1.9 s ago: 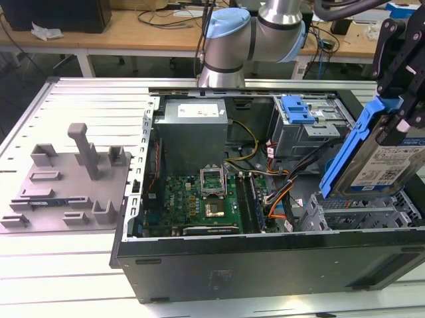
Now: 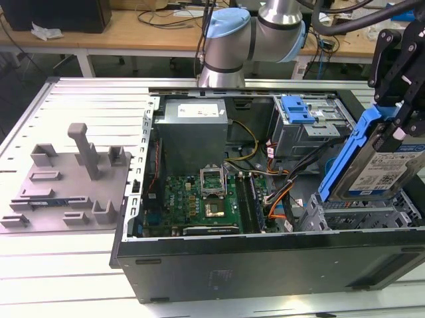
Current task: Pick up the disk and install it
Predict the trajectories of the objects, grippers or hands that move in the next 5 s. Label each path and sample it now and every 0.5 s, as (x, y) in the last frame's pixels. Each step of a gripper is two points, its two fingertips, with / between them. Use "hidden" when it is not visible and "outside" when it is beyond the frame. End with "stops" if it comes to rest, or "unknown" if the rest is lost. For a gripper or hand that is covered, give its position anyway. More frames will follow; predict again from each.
hard disk in blue caddy: (377, 161) (376, 163) (375, 165) (374, 167) (372, 170) (371, 173) (369, 176) (368, 178) (366, 182) (363, 186) (359, 192)
gripper: (372, 129)/(384, 145) (372, 131)/(384, 147) (370, 133)/(382, 149) (369, 135)/(381, 151) (366, 141)/(377, 157) (364, 144)/(374, 160) (362, 147)/(373, 163) (361, 150)/(371, 166) (359, 154)/(369, 170) (357, 157)/(367, 173) (355, 162)/(365, 178)

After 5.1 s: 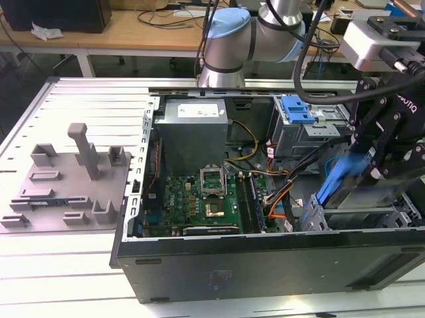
hard disk in blue caddy: (359, 193) (352, 202) (346, 212) stops
gripper: (355, 162)/(364, 179) (352, 156)/(369, 184) (352, 156)/(369, 184) (352, 156)/(369, 184) (352, 156)/(369, 184) (347, 149)/(363, 174) (346, 149)/(364, 171) (348, 148)/(369, 165) (341, 134)/(360, 145) (336, 122)/(352, 130) (361, 122)/(377, 130)

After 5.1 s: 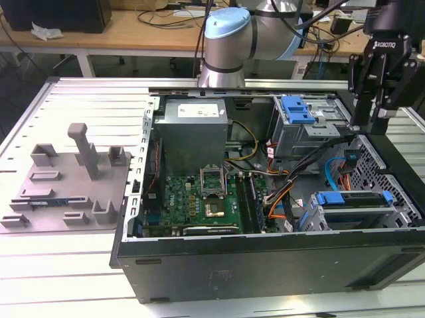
gripper: (361, 123)/(377, 131) (362, 124)/(377, 132) (367, 125)/(381, 133) (364, 128)/(376, 136) (364, 129)/(376, 135) (361, 134)/(372, 141) (357, 139)/(368, 146) (353, 140)/(364, 147) (352, 144)/(362, 150) stops

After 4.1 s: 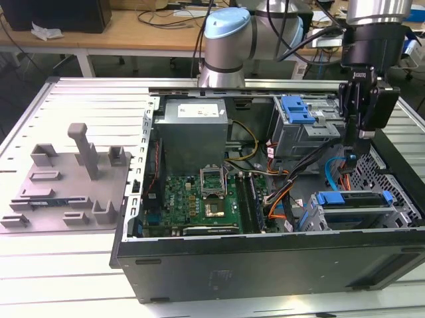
gripper: (352, 144)/(362, 151) (352, 145)/(362, 152) (352, 146)/(362, 151) (349, 144)/(359, 149) (350, 145)/(357, 149) (352, 146)/(358, 149) (351, 147)/(357, 150) (351, 149)/(356, 152) (351, 150)/(356, 153) (353, 152)/(355, 153) (354, 152)/(356, 153)

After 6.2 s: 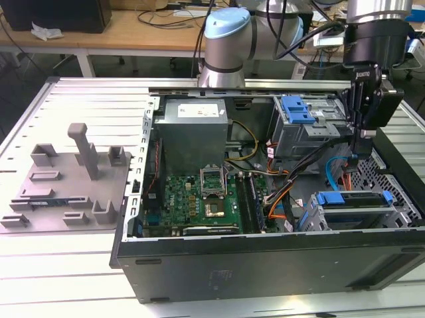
SATA power cable with black connector: (348, 169) (349, 169) (350, 170) (352, 172) (354, 174) (355, 175) (355, 176) (355, 177) (356, 178) (357, 179) (358, 180)
gripper: (362, 150)/(364, 151) (361, 150)/(363, 152) (364, 155)/(366, 156) (367, 159)/(369, 161) (370, 162)/(372, 164) (369, 161)/(370, 163) (370, 166)/(372, 169) (370, 170)/(372, 173) (371, 172)/(372, 175) (372, 173)/(374, 176) (375, 175)/(377, 178)

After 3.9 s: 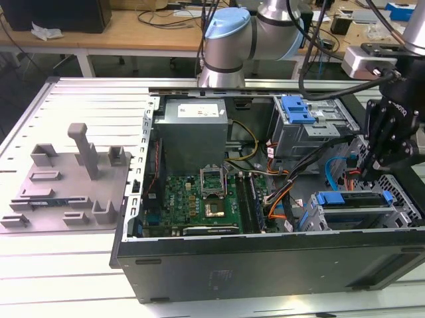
gripper: (370, 172)/(372, 175) (372, 173)/(374, 176) (374, 174)/(376, 178) (378, 179)/(380, 182) (379, 180)/(381, 183) (376, 177)/(378, 181) (376, 178)/(379, 181) (377, 178)/(379, 182) stops

